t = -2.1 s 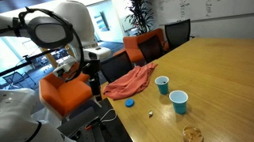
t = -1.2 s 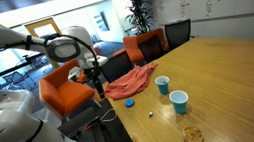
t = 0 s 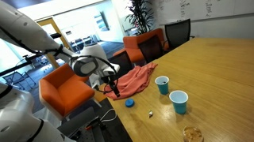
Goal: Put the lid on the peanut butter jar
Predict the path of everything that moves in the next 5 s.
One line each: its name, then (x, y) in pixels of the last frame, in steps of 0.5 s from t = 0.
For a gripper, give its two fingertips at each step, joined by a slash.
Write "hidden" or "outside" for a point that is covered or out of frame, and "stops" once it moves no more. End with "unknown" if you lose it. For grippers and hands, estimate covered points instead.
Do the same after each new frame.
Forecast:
blue jar lid: (130, 103) (130, 103) (130, 103) (130, 103) (130, 103) (130, 103) (130, 103) (131, 98) (145, 84) (160, 86) (165, 94)
gripper: (119, 96)/(114, 89) (125, 99)/(120, 93) (128, 102)/(123, 95) (129, 103)/(125, 97) (131, 104)/(126, 99) (133, 105)/(128, 99) (133, 105)/(128, 101) (134, 102)/(130, 97) (147, 86)/(144, 80) (165, 92)/(163, 83) (165, 100)/(164, 90)

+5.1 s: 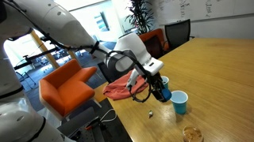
blue jar lid: (165, 95) (171, 100) (189, 112) (192, 122) (194, 129) (194, 130) (193, 132) stops
gripper: (165, 100)/(164, 90) (169, 104)/(169, 93) (186, 119)/(188, 105) (189, 129)/(193, 115) (192, 137)/(196, 121) (190, 137)/(194, 122) (190, 140)/(195, 124) (188, 140)/(193, 126) stops

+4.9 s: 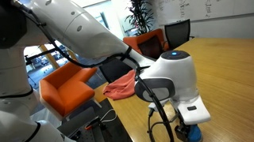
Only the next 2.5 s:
gripper: (188, 140)/(194, 126) (189, 140)/(196, 126) (190, 140)/(197, 126) outside/(197, 125) (195, 139)/(204, 120) (193, 127)/(204, 107)

